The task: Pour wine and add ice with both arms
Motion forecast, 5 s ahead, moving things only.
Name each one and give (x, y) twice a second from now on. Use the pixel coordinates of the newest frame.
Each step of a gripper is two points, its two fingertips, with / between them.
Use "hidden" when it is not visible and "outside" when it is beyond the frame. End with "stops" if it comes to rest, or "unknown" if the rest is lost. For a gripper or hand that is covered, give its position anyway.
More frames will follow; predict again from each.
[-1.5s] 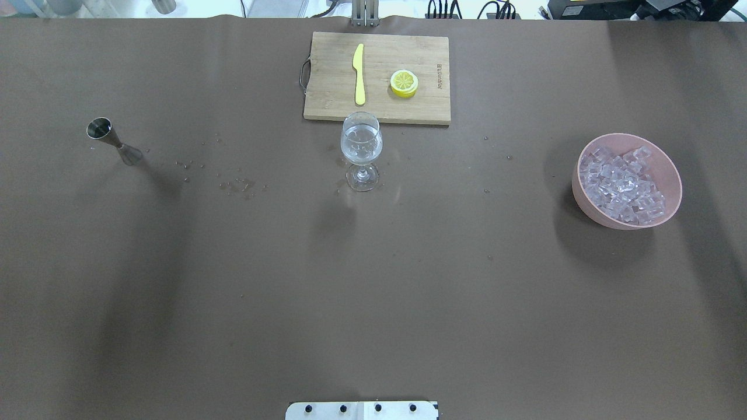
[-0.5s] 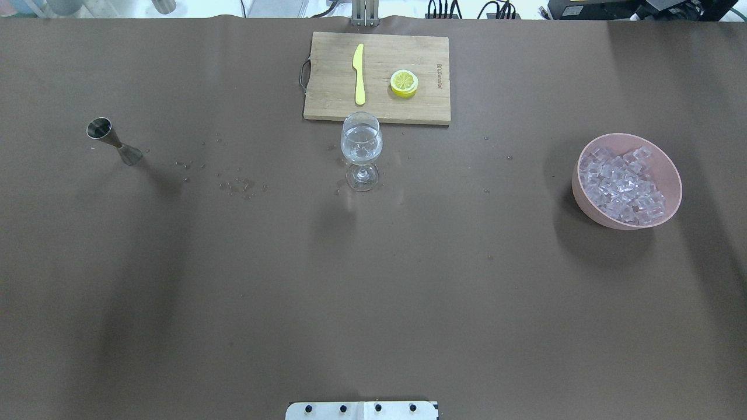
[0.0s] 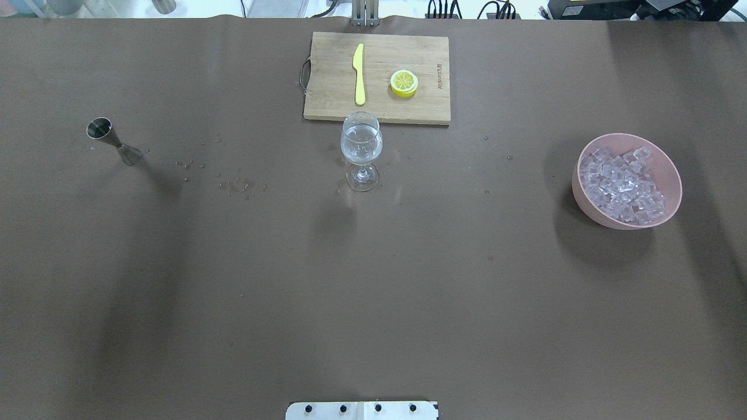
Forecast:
robot's left gripper: outside outside outside outside outside outside outside outside outside outside outside/(8, 110)

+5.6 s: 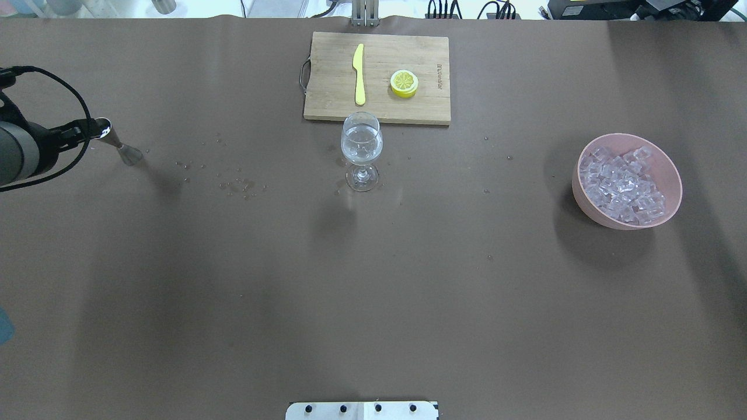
robot's left gripper: (33, 153)/(87, 133) (70, 156)/(119, 136) (76, 157)/(121, 137) (89, 155)/(131, 134) (86, 156)/(127, 135) (90, 157)/(131, 138) (88, 154)/(129, 135) (81, 152)/(122, 133) (85, 154)/(125, 134) (91, 152)/(129, 133) (96, 142)/(119, 131)

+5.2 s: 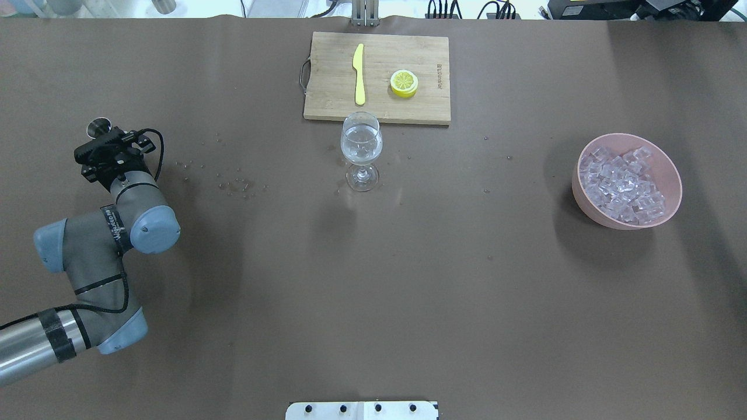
steel jigger: (114, 141) (107, 133) (113, 117) (134, 105) hidden hidden hidden (324, 121) (318, 128) (321, 131) (332, 131)
robot's left gripper: (98, 140)/(116, 131) (97, 131)/(108, 125) (107, 113)/(119, 107) (164, 90)/(177, 86) (207, 76)/(221, 74) (258, 72)/(272, 72) (318, 100)/(331, 103) (329, 120)/(342, 124) (320, 129)/(332, 134) (322, 132)/(334, 137) (331, 128)/(343, 134)

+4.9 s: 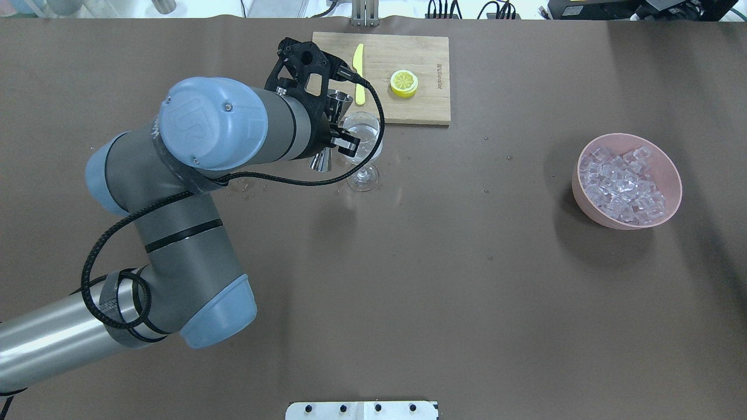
robot's left gripper: (330, 129)/(342, 135) (336, 130)/(348, 135) (334, 137)/(346, 143) (331, 136)/(342, 143) (321, 134)/(332, 142) (319, 133)/(330, 143) (315, 133)/(325, 143) (311, 132)/(320, 142) (300, 121)/(307, 134) (301, 118)/(308, 131) (284, 109)/(293, 122)

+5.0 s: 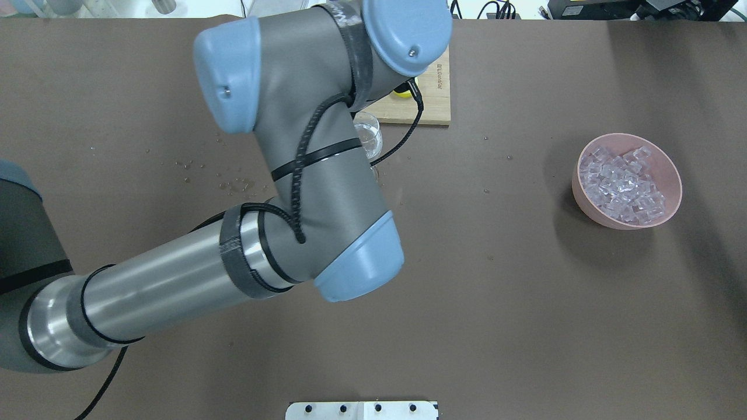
steel jigger: hidden (241, 82) (202, 58) (177, 64) (152, 70) (128, 89) (97, 92) (96, 116) (106, 147) (110, 158) (116, 163)
robot's left gripper: (281, 108)/(290, 120) (242, 86)/(254, 94) (205, 59)/(218, 65) (185, 52)/(198, 57) (155, 69)/(167, 73) (133, 88)/(145, 90) (103, 84)/(114, 84) (112, 116)/(123, 116) (111, 140)/(122, 140) (116, 151)/(127, 151) (118, 154)/(129, 154)
robot's right gripper: outside outside outside outside outside (739, 117)/outside (732, 116)/outside stops

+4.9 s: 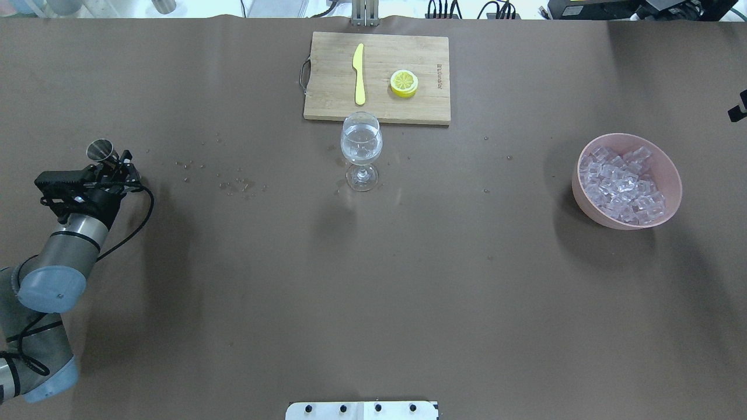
robot's left gripper: (118, 154)/(129, 154) (119, 153)/(130, 153) (119, 153)/(130, 153) (119, 153)/(130, 153) (116, 153)/(136, 153) (111, 154)/(139, 155) (102, 154)/(146, 156) (83, 159)/(128, 160) (87, 163)/(131, 165) (80, 170)/(125, 172) (64, 176)/(110, 179)

